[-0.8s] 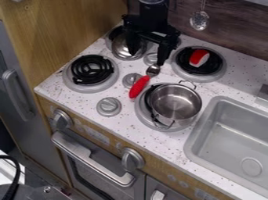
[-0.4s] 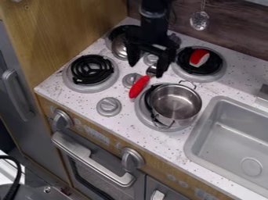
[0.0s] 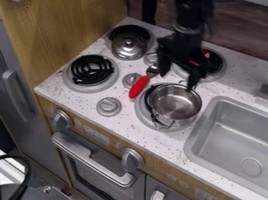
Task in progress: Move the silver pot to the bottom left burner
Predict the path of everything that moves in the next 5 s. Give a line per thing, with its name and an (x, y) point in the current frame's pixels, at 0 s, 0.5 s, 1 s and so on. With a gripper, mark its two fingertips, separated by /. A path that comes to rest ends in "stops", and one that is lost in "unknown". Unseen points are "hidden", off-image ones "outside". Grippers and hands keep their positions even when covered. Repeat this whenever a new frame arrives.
silver pot: (175, 105) (191, 107) (207, 109) (211, 108) (204, 102) (188, 91) (176, 86) (173, 85) stops
black robot gripper: (162, 76)/(190, 89) (176, 89)/(202, 102) (190, 101)/(215, 115) (193, 105)/(218, 119) (186, 99)/(210, 112) (168, 86)/(193, 98) (157, 83)/(182, 93) (168, 62)/(191, 74) (173, 71)/(197, 84) (173, 87)/(196, 100) (173, 97)/(192, 110)

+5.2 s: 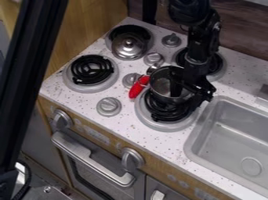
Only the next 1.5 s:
silver pot: (173, 85) (162, 84) (140, 68) (108, 58)
black robot gripper: (174, 99)/(191, 111) (176, 95)/(182, 98) (158, 74)/(161, 76) (126, 64)/(129, 66)

